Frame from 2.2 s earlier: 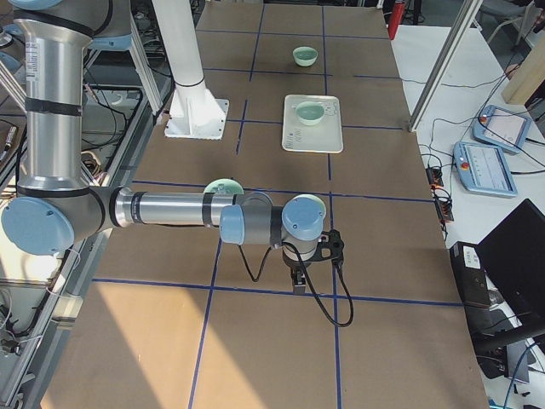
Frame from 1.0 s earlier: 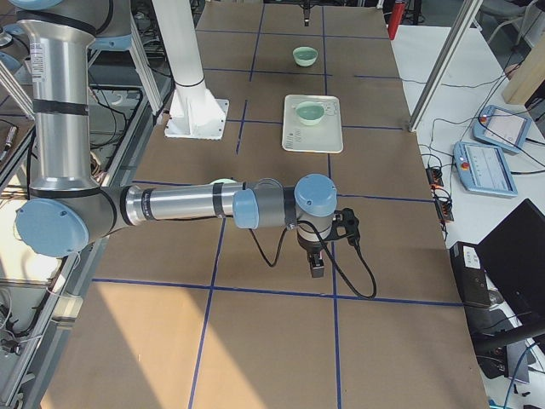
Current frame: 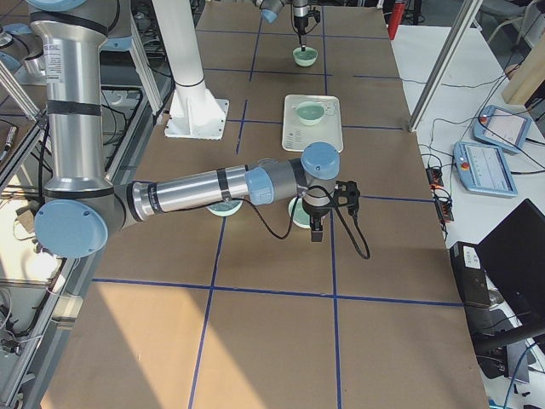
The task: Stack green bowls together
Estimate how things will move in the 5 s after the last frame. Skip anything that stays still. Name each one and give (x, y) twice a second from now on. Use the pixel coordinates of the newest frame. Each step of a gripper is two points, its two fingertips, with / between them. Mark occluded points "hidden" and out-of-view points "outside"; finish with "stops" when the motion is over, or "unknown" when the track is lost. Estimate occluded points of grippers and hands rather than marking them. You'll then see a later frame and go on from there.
light green bowl: (305, 56) (304, 56) (305, 56) (311, 57) (317, 57) (322, 58) (318, 67) (314, 76) (309, 86) (305, 96) (307, 101)
robot's left gripper: (300, 44)/(302, 51) (300, 50)/(302, 56) (300, 52)/(300, 53) (299, 47)/(299, 47) (310, 48)/(310, 48) (313, 56)/(313, 56) (307, 67)/(308, 67) (304, 73)/(304, 73) (300, 81)/(301, 81) (294, 92)/(295, 92) (297, 98)/(297, 98)
robot's right gripper: (314, 209)/(315, 236) (314, 202)/(313, 228) (313, 205)/(313, 230) (313, 214)/(314, 239) (312, 219)/(313, 243) (308, 217)/(308, 240) (304, 218)/(304, 240) (306, 217)/(306, 233) (307, 220)/(307, 221) (316, 209)/(315, 210) (319, 201)/(319, 203)

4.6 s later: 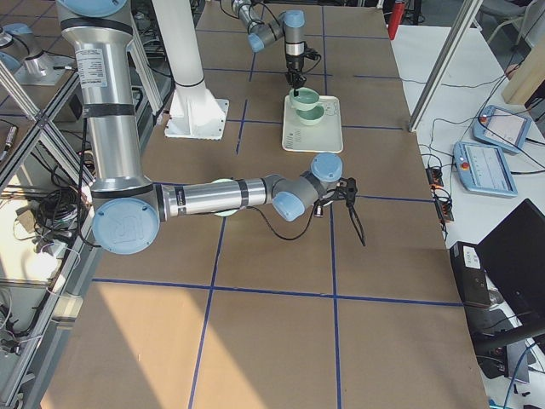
light green bowl: (304, 99) (308, 101) (309, 104) (309, 107) stops
light green bowl: hidden hidden hidden hidden hidden hidden (319, 97) (316, 99) (313, 101) (312, 104) (312, 108)
robot's left gripper: (294, 95)/(295, 95) (298, 98)/(299, 98) (300, 98)/(301, 98) (303, 99)/(305, 100) (306, 83)/(317, 88) (311, 60)/(319, 67) (320, 40)/(325, 48) (325, 25)/(328, 34) (327, 16)/(327, 25) stops
robot's right gripper: (317, 206)/(317, 208) (320, 200)/(319, 201) (320, 198)/(320, 200) (320, 197)/(320, 198) (327, 170)/(327, 171) (324, 126)/(323, 127) (315, 112)/(315, 113) (311, 112)/(311, 113) (310, 112)/(310, 113) (312, 110)/(312, 111) (316, 102)/(314, 114)

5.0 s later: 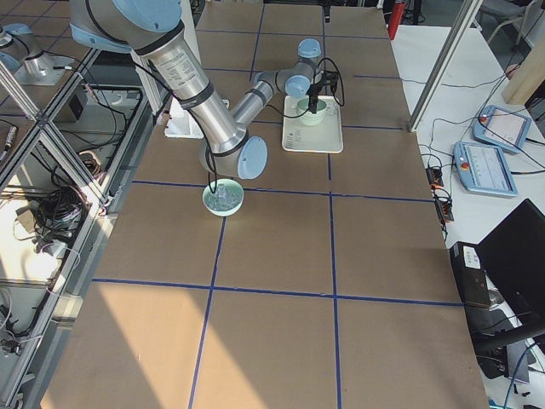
robot's left gripper: (326, 13)/(326, 22) (326, 10)/(325, 19) (318, 1)/(316, 10) outside outside stops
robot's right gripper: (316, 101)/(314, 114) (315, 107)/(314, 122) (313, 130)/(317, 147) (317, 179)/(325, 201) (311, 240)/(320, 268) (309, 261)/(314, 292) (297, 275)/(300, 308) (290, 282)/(292, 315) stops

